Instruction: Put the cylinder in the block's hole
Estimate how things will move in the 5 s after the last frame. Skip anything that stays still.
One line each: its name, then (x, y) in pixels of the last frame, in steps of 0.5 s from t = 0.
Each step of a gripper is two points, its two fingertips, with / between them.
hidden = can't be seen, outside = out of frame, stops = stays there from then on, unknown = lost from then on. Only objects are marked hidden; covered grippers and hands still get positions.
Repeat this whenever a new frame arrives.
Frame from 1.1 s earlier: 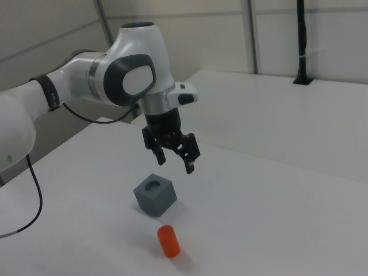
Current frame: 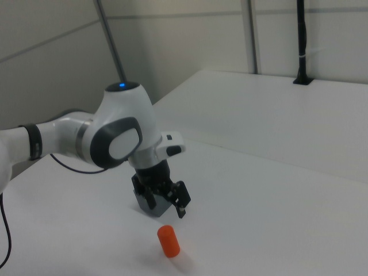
orange cylinder: (168, 241) (168, 241) (168, 241) (169, 239) (168, 232) (156, 204) (143, 176) (143, 168) (148, 171) (148, 176) (148, 181)
gripper: (182, 215)/(155, 207) (179, 226)/(152, 219) (178, 237)/(151, 230) (173, 238)/(157, 235) (175, 228)/(160, 225) (156, 177)/(142, 173) (140, 162)/(127, 157) (148, 166)/(136, 162) (150, 169)/(139, 166) (151, 172)/(140, 168) (148, 181)/(137, 177)

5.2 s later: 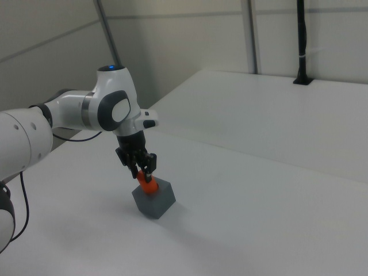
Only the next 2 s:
gripper: (148, 181)/(137, 177) (155, 178)/(136, 172) (164, 162)/(143, 155) (193, 167)/(169, 160) (203, 173)/(178, 165)

